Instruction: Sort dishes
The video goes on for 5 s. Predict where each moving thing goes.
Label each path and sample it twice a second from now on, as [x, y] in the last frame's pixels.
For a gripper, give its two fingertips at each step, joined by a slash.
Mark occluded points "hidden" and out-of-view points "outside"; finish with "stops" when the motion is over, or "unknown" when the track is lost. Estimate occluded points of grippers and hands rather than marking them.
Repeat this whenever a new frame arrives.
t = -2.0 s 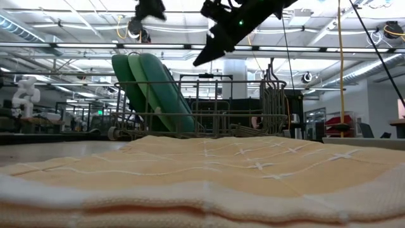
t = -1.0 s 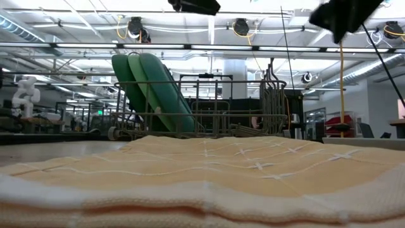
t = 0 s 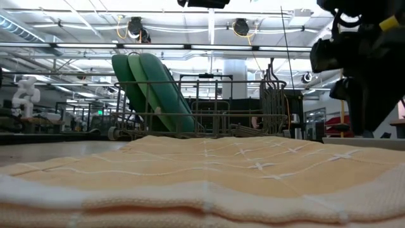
white plate: [376, 145] [376, 144] [365, 140] [357, 131] [344, 86] [324, 19] [311, 4] [300, 2] [287, 0] [267, 1] [238, 12]
robot's left gripper: [225, 5]/[229, 1] [225, 5]/[229, 1] [227, 3]/outside [227, 3]/outside [226, 6]/[229, 1] outside outside outside outside outside outside
robot's right gripper: [372, 128]/[360, 132] [367, 135]/[359, 140] [365, 156]/[361, 157] [364, 146]/[364, 146] [379, 22]/[379, 23] outside outside outside outside outside outside

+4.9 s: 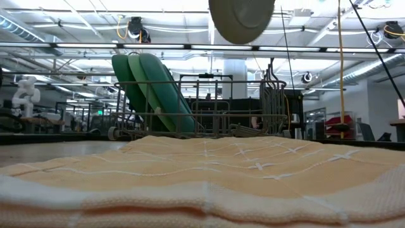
white plate: [242, 6] [225, 39] [210, 84] [209, 91] [208, 98] [209, 98] [209, 99] [209, 99] [209, 99] [209, 99] [205, 99]
robot's left gripper: outside [224, 13]/[225, 11] [215, 56]/[217, 54] [212, 60]/[213, 58] [215, 71]/[217, 70] [213, 73]/[217, 70] [209, 73]/[223, 63] [210, 48]/[222, 38] [230, 25]/[239, 14] [216, 55]/[216, 55] [197, 53]/[198, 54]

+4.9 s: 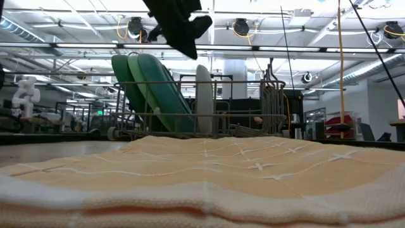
white plate: [204, 99] [209, 99] [208, 99] [196, 105] stops
dark teal plate: hidden hidden hidden hidden hidden hidden hidden hidden [381, 70] [268, 12] [245, 4]
robot's left gripper: [195, 59]/[196, 59] [217, 39]/[218, 38] [216, 67]/[217, 68] [189, 74]/[190, 74] [226, 42]/[226, 42] [227, 39]/[228, 40] [230, 31]/[230, 31] [228, 23]/[229, 23] outside outside outside
robot's right gripper: outside outside outside outside [379, 8]/[357, 28] outside outside outside [363, 59]/[363, 59] outside outside

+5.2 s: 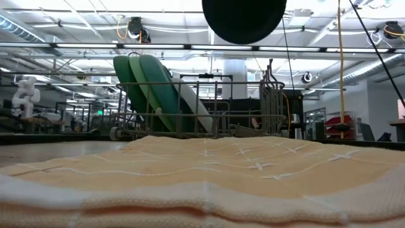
dark teal plate: [244, 6] [243, 6] [229, 24] [219, 47] [213, 70] [221, 85] [220, 90] stops
robot's left gripper: outside outside [208, 1]/[209, 1] [217, 7]/[217, 8] [215, 39]/[214, 40] [224, 52]/[223, 53] [224, 59]/[223, 60] [225, 60]/[222, 63] [226, 59]/[224, 62] [226, 55]/[216, 68] [220, 46]/[210, 59]
robot's right gripper: outside outside outside [276, 7]/[274, 3] outside outside stops

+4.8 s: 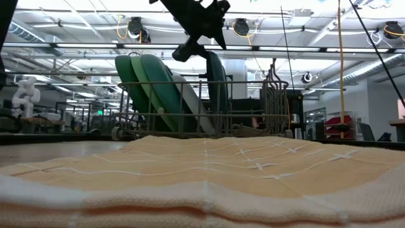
dark teal plate: [218, 90] [218, 90] [197, 103] stops
robot's left gripper: [225, 48]/[215, 61] [217, 43]/[207, 56] [203, 35]/[196, 49] [198, 48]/[190, 58] outside outside [120, 10]/[120, 10] [108, 40]/[108, 40] [96, 36]/[96, 35] [97, 45]/[97, 45] [97, 45]/[97, 45]
robot's right gripper: outside outside outside outside outside outside [332, 7]/[332, 7] [342, 38]/[342, 38] [344, 46]/[344, 46] [337, 30]/[337, 30] [338, 38]/[338, 38]

